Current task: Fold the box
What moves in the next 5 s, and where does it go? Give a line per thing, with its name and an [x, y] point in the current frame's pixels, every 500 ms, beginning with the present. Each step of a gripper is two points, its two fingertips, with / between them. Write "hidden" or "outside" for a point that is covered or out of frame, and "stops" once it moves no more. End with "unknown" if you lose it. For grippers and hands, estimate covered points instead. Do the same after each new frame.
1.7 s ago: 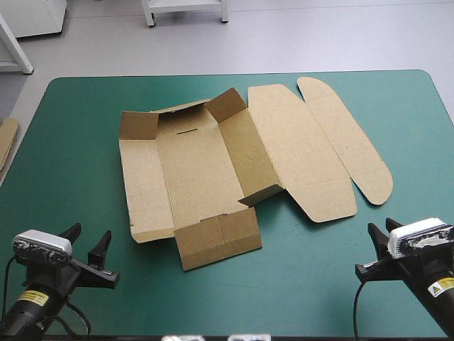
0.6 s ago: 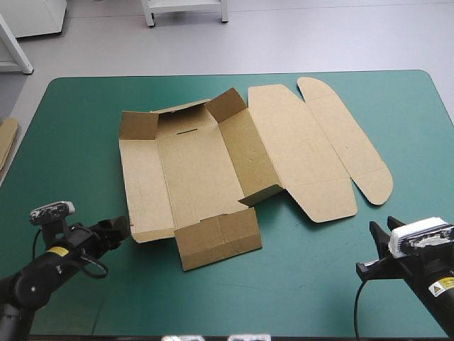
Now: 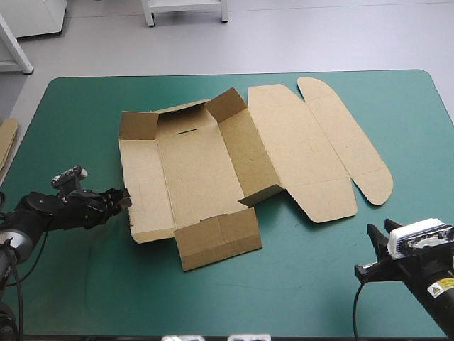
brown cardboard box: [252, 165] [252, 167] [252, 168] [256, 189] [257, 213] [246, 202] [260, 211] stops
left gripper: [126, 194]/[131, 203] [134, 191]/[138, 198] [142, 188]/[144, 193] [152, 170]/[154, 174] [168, 138]/[172, 142] [207, 103]/[208, 108] [228, 124]/[228, 129] [227, 128]/[227, 133] stops
right gripper: [369, 225]/[387, 220] [369, 225]/[387, 220] [369, 225]/[387, 220] [367, 225]/[385, 220] [365, 224]/[383, 219] [368, 219]/[384, 216] [383, 202]/[394, 204] [374, 169]/[382, 169] [357, 147]/[358, 166] [352, 92]/[351, 114] [336, 68]/[337, 85]

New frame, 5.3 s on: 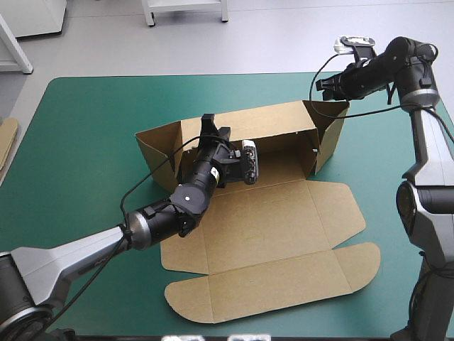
right gripper: [323, 96]/[333, 96] [319, 113]/[327, 113] [322, 130]/[326, 133] [323, 136]/[326, 139] [324, 142]/[327, 144] [325, 145]/[328, 148] [332, 114]/[339, 118] [330, 106]/[338, 107] [325, 120]/[333, 122] [317, 149]/[320, 153] [302, 151]/[305, 155]

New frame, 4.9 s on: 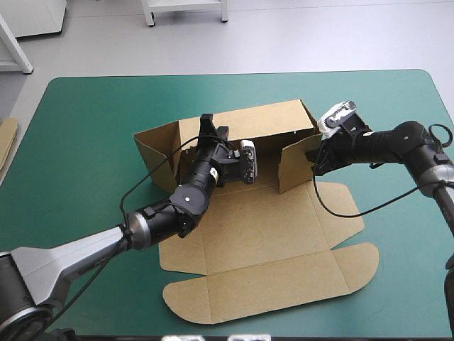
brown cardboard box: [254, 215] [252, 215] [250, 216] [250, 220] [255, 222] [256, 222] [267, 224] [284, 227] [294, 229] [286, 220] [284, 215]
left gripper: [224, 128]/[224, 133] [223, 127]/[223, 132] [222, 127]/[222, 133] [230, 126]/[231, 135] [246, 109]/[263, 133] [80, 53]/[114, 54] [55, 91]/[76, 98] [38, 121]/[48, 133] [41, 124]/[51, 137] [45, 124]/[55, 136] [49, 121]/[59, 133]
right gripper: [306, 153]/[309, 158] [290, 144]/[293, 148] [291, 137]/[296, 141] [293, 134]/[306, 134] [295, 132]/[299, 136] [296, 132]/[300, 136] [306, 130]/[310, 132] [321, 128]/[326, 129] [326, 128]/[332, 129] [313, 115]/[323, 115] [308, 108]/[322, 114]

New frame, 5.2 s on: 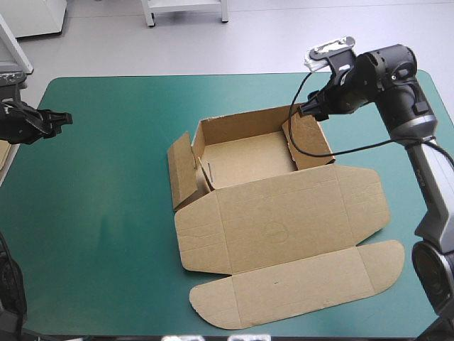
brown cardboard box: [284, 215] [284, 215] [283, 212] [282, 167] [275, 149] [280, 153] [285, 156] [279, 161] [259, 169] [239, 177] [232, 184]
left gripper: [50, 119]/[60, 131] [54, 117]/[65, 129] [57, 116]/[67, 128] [92, 117]/[101, 125] [138, 116]/[143, 121] [166, 105]/[169, 111] [193, 95]/[195, 101] [204, 93]/[205, 99] [195, 100]/[197, 107] [186, 108]/[188, 114] [178, 117]/[183, 120]
right gripper: [309, 109]/[323, 119] [310, 137]/[332, 132] [313, 136]/[320, 135] [336, 91]/[342, 92] [343, 74]/[348, 77] [343, 79]/[348, 82] [342, 84]/[348, 87] [332, 90]/[338, 93] [311, 97]/[317, 100] [291, 104]/[297, 107] [289, 117]/[295, 119]

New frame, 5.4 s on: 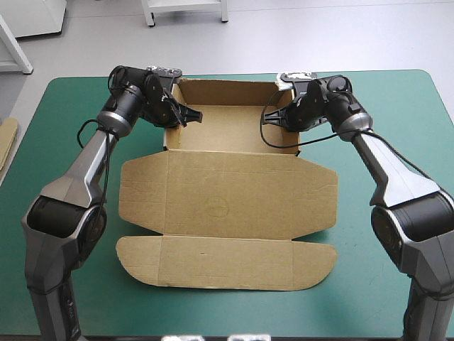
brown cardboard box: [227, 190] [233, 200] [234, 200] [235, 200] [235, 200] [235, 200] [254, 202] [328, 185] [387, 190] [399, 193] [401, 193]
left gripper: [171, 124]/[178, 124] [179, 139]/[185, 140] [180, 141]/[187, 142] [166, 129]/[192, 133] [126, 140]/[150, 144] [71, 204]/[106, 216] [62, 218]/[98, 231] [63, 217]/[99, 230] [63, 216]/[99, 230] [64, 215]/[99, 229] [59, 208]/[95, 221]
right gripper: [287, 127]/[293, 128] [286, 138]/[292, 139] [284, 140]/[292, 140] [279, 133]/[306, 130] [288, 122]/[315, 119] [284, 134]/[308, 131] [295, 136]/[303, 135] [369, 121]/[375, 121] outside outside outside

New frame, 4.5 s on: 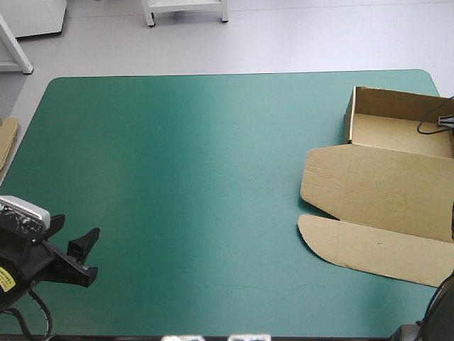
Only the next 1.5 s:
left gripper: [64, 215]/[99, 229] [58, 207]/[95, 220] [61, 215]/[96, 227] [66, 225]/[98, 237]

